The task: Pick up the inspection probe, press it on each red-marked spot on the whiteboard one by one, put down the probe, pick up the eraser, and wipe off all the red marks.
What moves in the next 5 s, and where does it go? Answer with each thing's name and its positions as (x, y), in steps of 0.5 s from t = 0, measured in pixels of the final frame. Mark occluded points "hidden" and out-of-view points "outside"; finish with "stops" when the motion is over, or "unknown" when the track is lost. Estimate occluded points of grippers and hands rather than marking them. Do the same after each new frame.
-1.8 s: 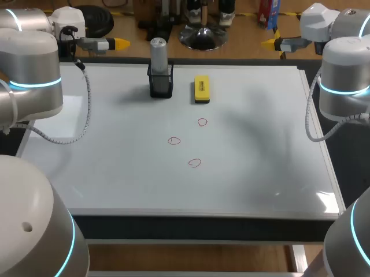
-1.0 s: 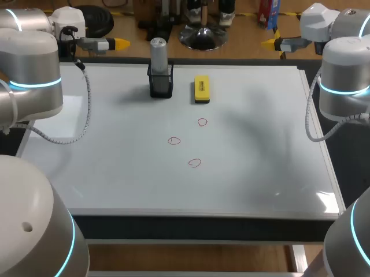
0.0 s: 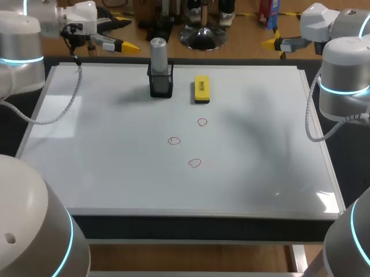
grey cylindrical inspection probe: (160, 66) (160, 66) (160, 66) (160, 66) (160, 66) (160, 66) (160, 66) (161, 65) (161, 57) (160, 45) (153, 38)
robot's left gripper: (135, 34) (148, 36) (155, 42) (163, 50) (169, 52) (169, 52) (169, 52) (167, 51) (170, 43) (169, 30) (167, 17)

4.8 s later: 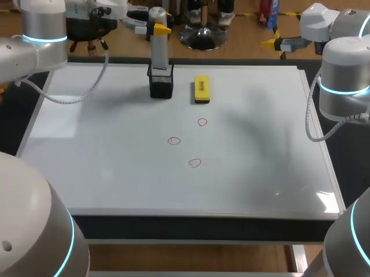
grey cylindrical inspection probe: (159, 38) (145, 38) (131, 39) (117, 46) (110, 54) (107, 57) stops
robot's left gripper: (167, 22) (159, 15) (140, 20) (123, 30) (115, 40) (113, 42) stops
robot's right gripper: (280, 31) (280, 31) (280, 31) (280, 31) (280, 31) (280, 31) (274, 37) (265, 45) (251, 47) (237, 50) (236, 50)

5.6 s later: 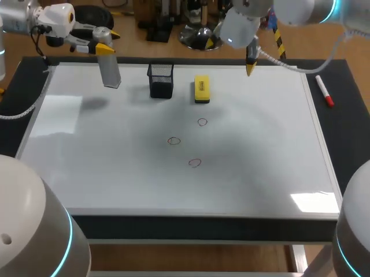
yellow whiteboard eraser: (202, 89) (202, 89) (202, 89) (202, 89) (202, 89) (205, 88) (218, 86) (234, 83) (249, 83) (261, 90) (268, 95)
robot's right gripper: (228, 62) (216, 76) (209, 86) (204, 88) (205, 90) (204, 90) (210, 85) (230, 80) (251, 84) (265, 95) (268, 96)

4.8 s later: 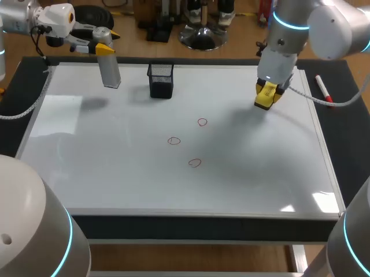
grey cylindrical inspection probe: (107, 57) (107, 57) (110, 59) (122, 72) (133, 81) (144, 89) (154, 98) (163, 106) (168, 111) (169, 114) (169, 115)
robot's left gripper: (113, 42) (113, 42) (116, 44) (129, 57) (139, 64) (153, 73) (162, 82) (171, 89) (176, 94) (178, 97) (178, 99)

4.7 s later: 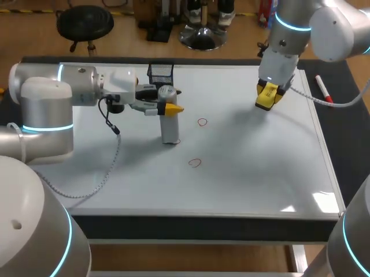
grey cylindrical inspection probe: (169, 115) (169, 115) (169, 115) (168, 114) (162, 115) (143, 120) (122, 125) (106, 129) (97, 132) stops
yellow whiteboard eraser: (268, 95) (268, 95) (268, 95) (268, 95) (268, 95) (268, 95) (268, 95) (268, 95) (268, 95) (268, 95) (241, 105)
robot's left gripper: (177, 99) (179, 99) (179, 99) (178, 98) (171, 99) (149, 102) (126, 107) (108, 110) (99, 113) stops
robot's right gripper: (269, 97) (269, 97) (269, 97) (269, 97) (269, 97) (269, 97) (269, 97) (269, 97) (269, 97) (268, 97) (245, 102)

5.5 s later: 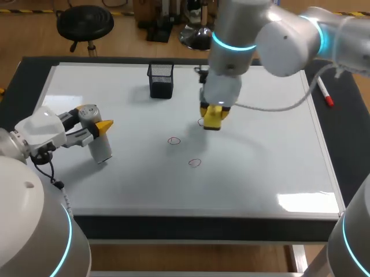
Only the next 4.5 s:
yellow whiteboard eraser: (213, 115) (186, 125) (175, 130) (175, 133) (175, 136) (181, 129) (187, 121) (188, 119) (183, 125) (178, 130)
robot's right gripper: (212, 116) (183, 126) (170, 131) (168, 134) (174, 136) (184, 135) (187, 126) (182, 120) (168, 129) (172, 133)

